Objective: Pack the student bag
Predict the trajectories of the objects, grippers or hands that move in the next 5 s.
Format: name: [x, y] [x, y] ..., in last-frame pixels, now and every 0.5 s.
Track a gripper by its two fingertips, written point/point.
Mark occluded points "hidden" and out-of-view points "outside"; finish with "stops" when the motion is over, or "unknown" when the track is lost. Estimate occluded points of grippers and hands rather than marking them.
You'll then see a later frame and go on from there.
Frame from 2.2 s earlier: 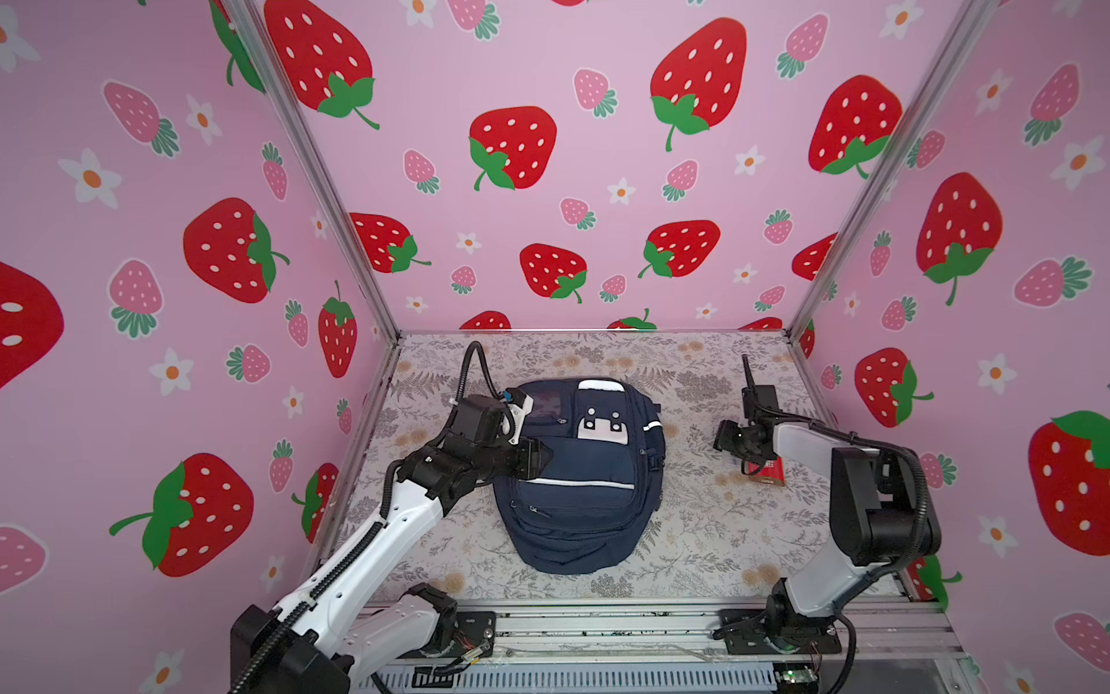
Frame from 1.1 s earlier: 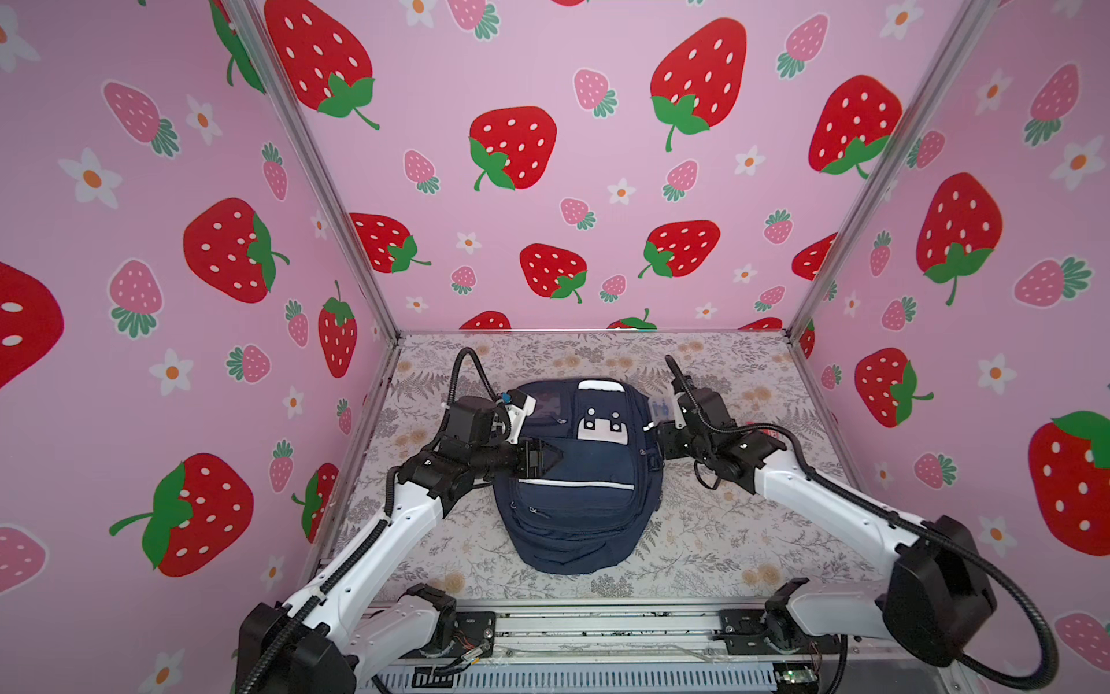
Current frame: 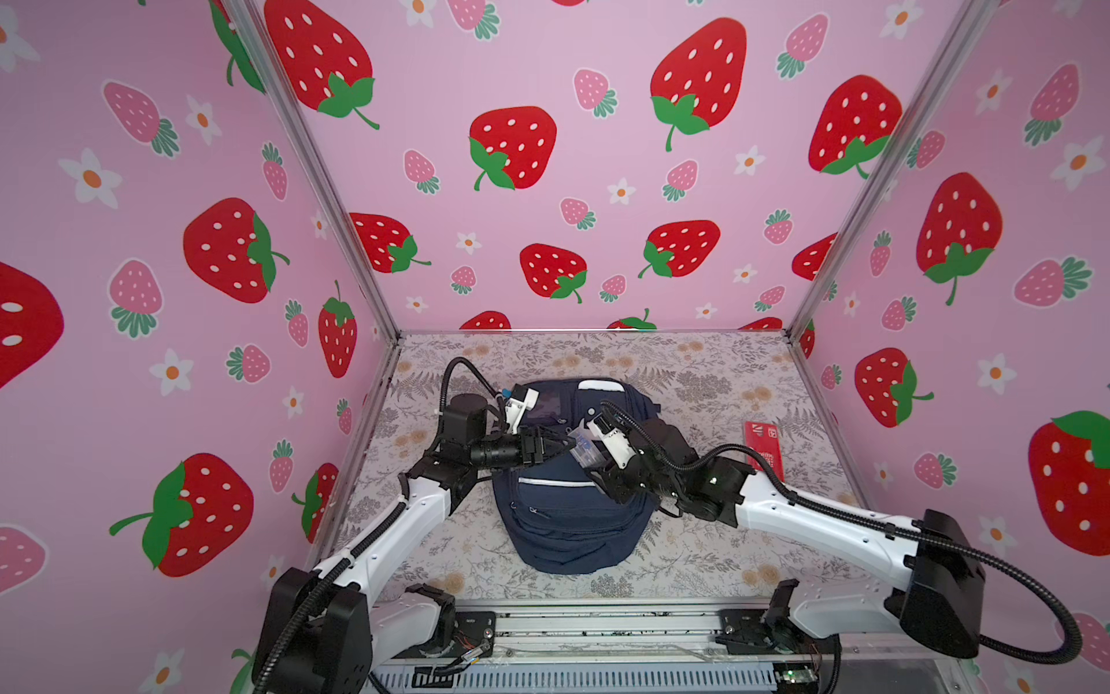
clear plastic pencil case: [586, 449] [581, 450] [576, 451] [571, 451] [554, 440] [543, 424] [542, 423] [544, 423] [546, 423] [567, 421] [634, 418]
robot's left gripper: [564, 448]/[574, 443] [568, 448]/[572, 446] [567, 446]/[570, 444] [555, 436]/[558, 433] [531, 429]/[533, 426] [518, 417]/[519, 414] [524, 419]/[524, 416] [524, 419]/[524, 416] [525, 421]/[525, 416] [518, 421]/[531, 412] [558, 456]/[581, 469]
robot's right gripper: [585, 470]/[599, 459] [577, 475]/[590, 463] [575, 474]/[588, 461] [595, 440]/[630, 424] [638, 431]/[665, 434] [597, 439]/[604, 439] [579, 431]/[584, 433] [570, 429]/[573, 432] [570, 428]/[571, 429] [582, 426]/[584, 427] [658, 425]/[662, 427]

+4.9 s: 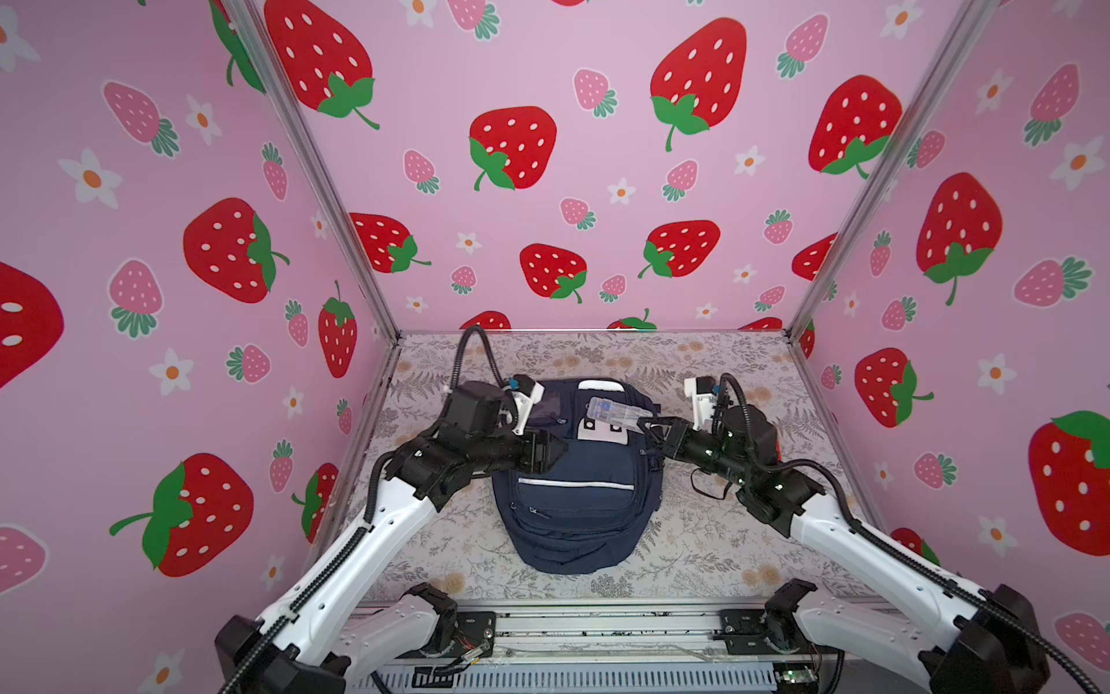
clear plastic pencil case: [619, 415] [676, 428] [682, 441] [681, 441] [669, 445] [631, 471] [607, 478] [597, 470] hidden hidden hidden
robot's left gripper: [546, 442]/[568, 448] [562, 469]/[585, 493] [568, 485]/[584, 514] [578, 491]/[578, 492] [577, 448]/[578, 449] stops
robot's right gripper: [640, 421]/[644, 423] [696, 436]/[700, 439] [698, 448]/[702, 451] [700, 448]/[704, 451] [694, 451]/[697, 453] [656, 482]/[659, 481] [626, 482]/[630, 483] [614, 475]/[617, 477] [581, 458]/[585, 460] [585, 451]/[602, 458] [708, 430]/[735, 446]

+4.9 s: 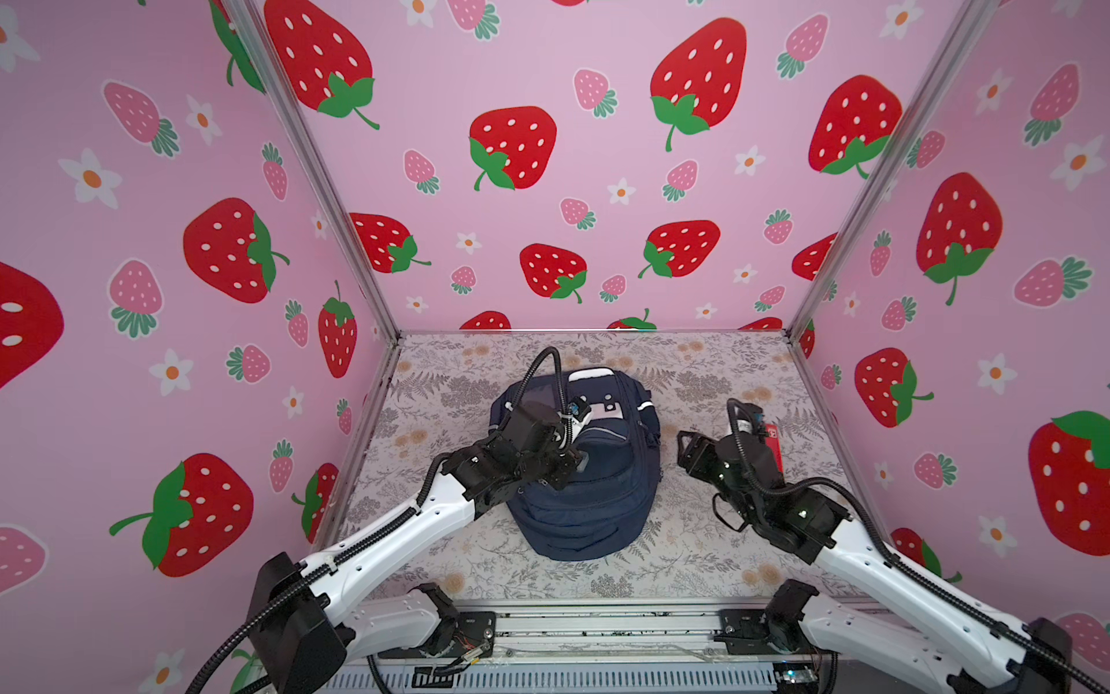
flat red packet: [763, 451] hidden [763, 455] [765, 462] [685, 464] [606, 466] [571, 467] [568, 461] [550, 453] [546, 445] [558, 437]
robot's left gripper: [577, 448]/[578, 448] [580, 447]/[581, 448] [580, 447]/[581, 448] [570, 434]/[587, 446] [548, 411]/[570, 417] [545, 423]/[563, 421] [548, 448]/[560, 445] [558, 446]/[559, 445] [523, 437]/[525, 436] [517, 436]/[518, 435] [532, 429]/[532, 428]
robot's right gripper: [683, 433]/[709, 446] [748, 470]/[769, 479] [744, 461]/[757, 466] [750, 462]/[750, 462] [673, 446]/[673, 446] [595, 490]/[595, 490] [582, 499]/[582, 499] [583, 496]/[584, 495] [617, 466]/[652, 451] [620, 440]/[634, 439] [610, 447]/[612, 450]

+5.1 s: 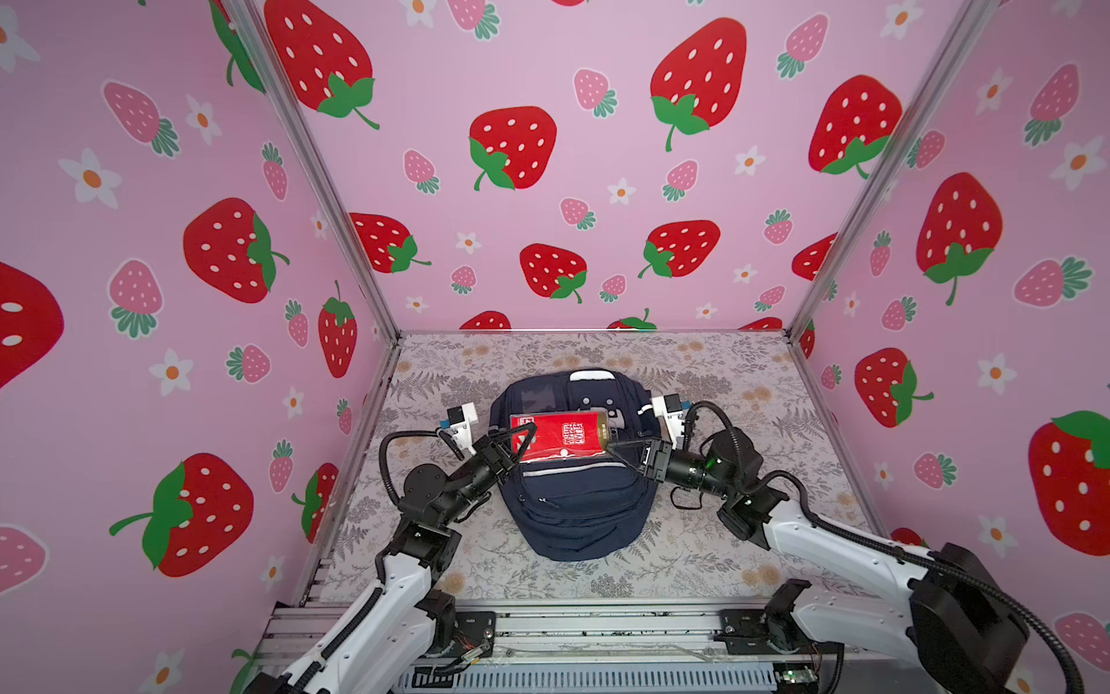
flat red packet: [560, 435] [564, 439] [575, 435] [592, 424] [627, 418] [665, 422] [665, 430] [666, 439] [666, 463] [672, 480] [672, 488]
robot's left gripper: [533, 427]/[533, 426] [536, 431]/[536, 430] [539, 432]/[539, 431] [542, 444]/[546, 435] [533, 432]/[549, 428] [531, 444]/[554, 442] [560, 447]/[585, 454] [569, 462]/[594, 482] [573, 468]/[594, 498] [587, 459]/[587, 460] [582, 444]/[583, 445]
robot's right gripper: [608, 445]/[610, 449] [602, 437]/[602, 439] [600, 439]/[600, 439] [604, 437]/[604, 437] [658, 415]/[658, 415] [700, 438]/[700, 438] [693, 434]/[693, 435] [696, 442]/[696, 442] [702, 467]/[702, 467] [707, 482]/[707, 482] [711, 498]/[711, 498]

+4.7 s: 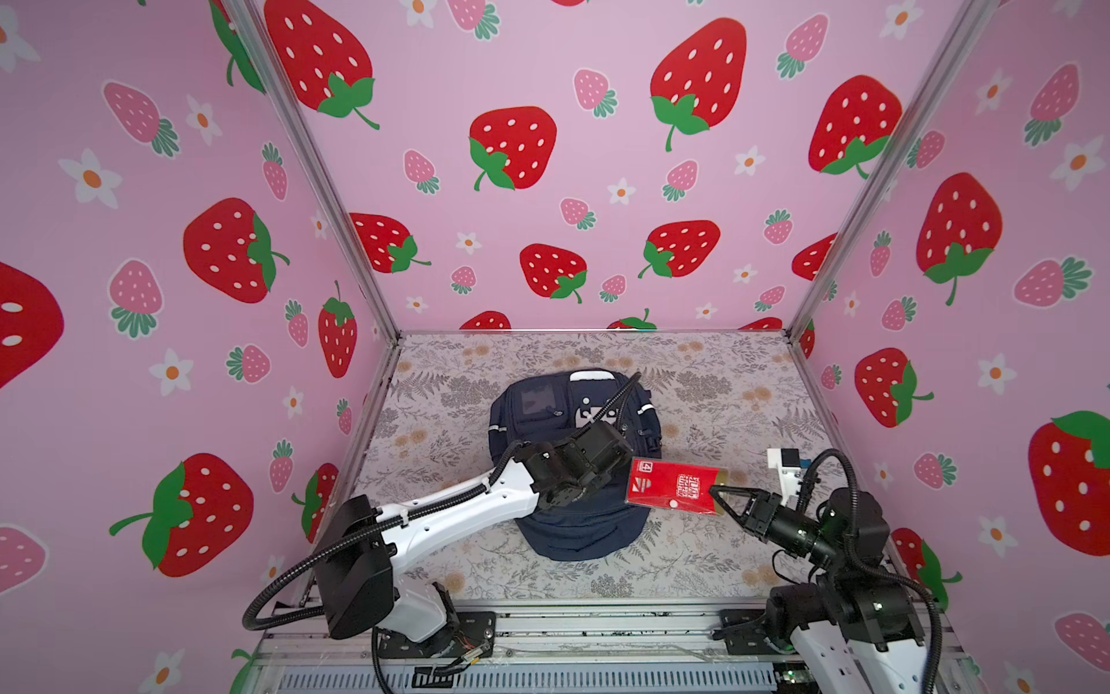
flat red packet: [675, 486] [670, 489] [664, 465] [637, 461] [615, 457] [598, 456] [585, 456] [579, 456] [573, 455] stops
robot's right gripper: [710, 489]/[711, 489] [707, 497]/[707, 497] [699, 469]/[699, 469] [657, 470]/[657, 470] [644, 456]/[644, 457] [622, 453]/[623, 453] [604, 447]/[604, 448] [612, 447]/[619, 454] [608, 448]/[608, 448] [608, 434]/[619, 439] [598, 473]/[601, 473]

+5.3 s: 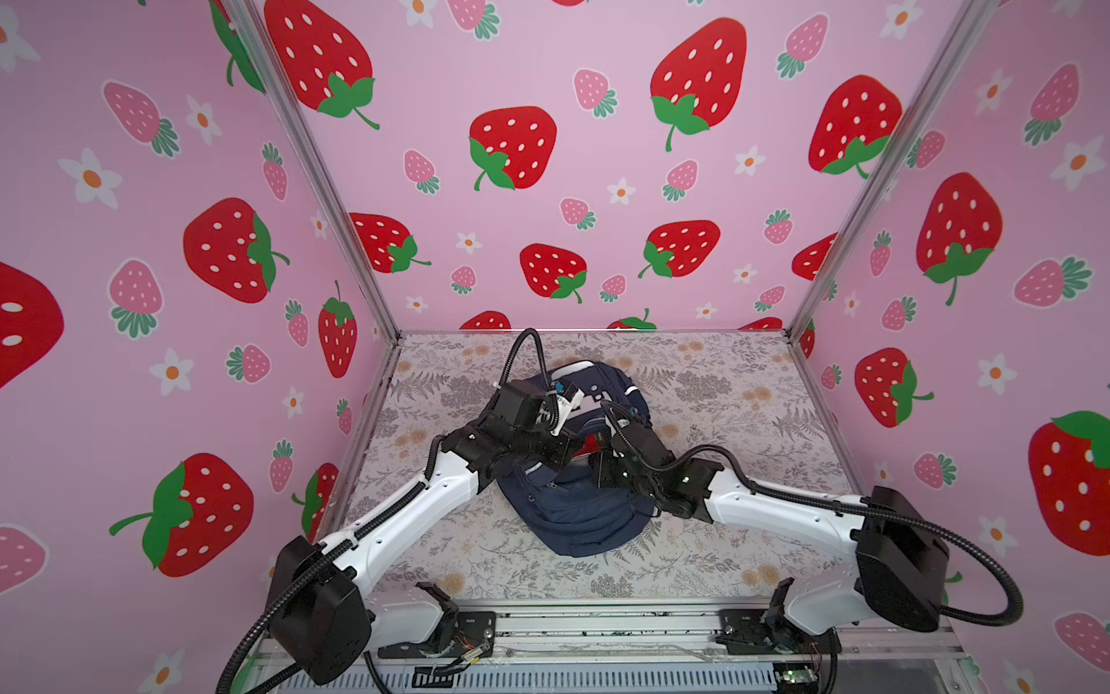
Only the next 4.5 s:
robot's left gripper: [582, 442]/[582, 442] [581, 442]/[582, 443] [556, 413]/[579, 423] [517, 474]/[540, 466] [525, 471]/[544, 459] [526, 471]/[544, 458] [530, 476]/[546, 463] [528, 477]/[544, 462] [528, 492]/[538, 478] [537, 481]/[540, 476]
robot's right gripper: [591, 457]/[593, 457] [593, 444]/[600, 444] [592, 481]/[609, 476] [566, 508]/[589, 494] [564, 502]/[582, 491] [563, 505]/[578, 496] [559, 500]/[566, 496] stops

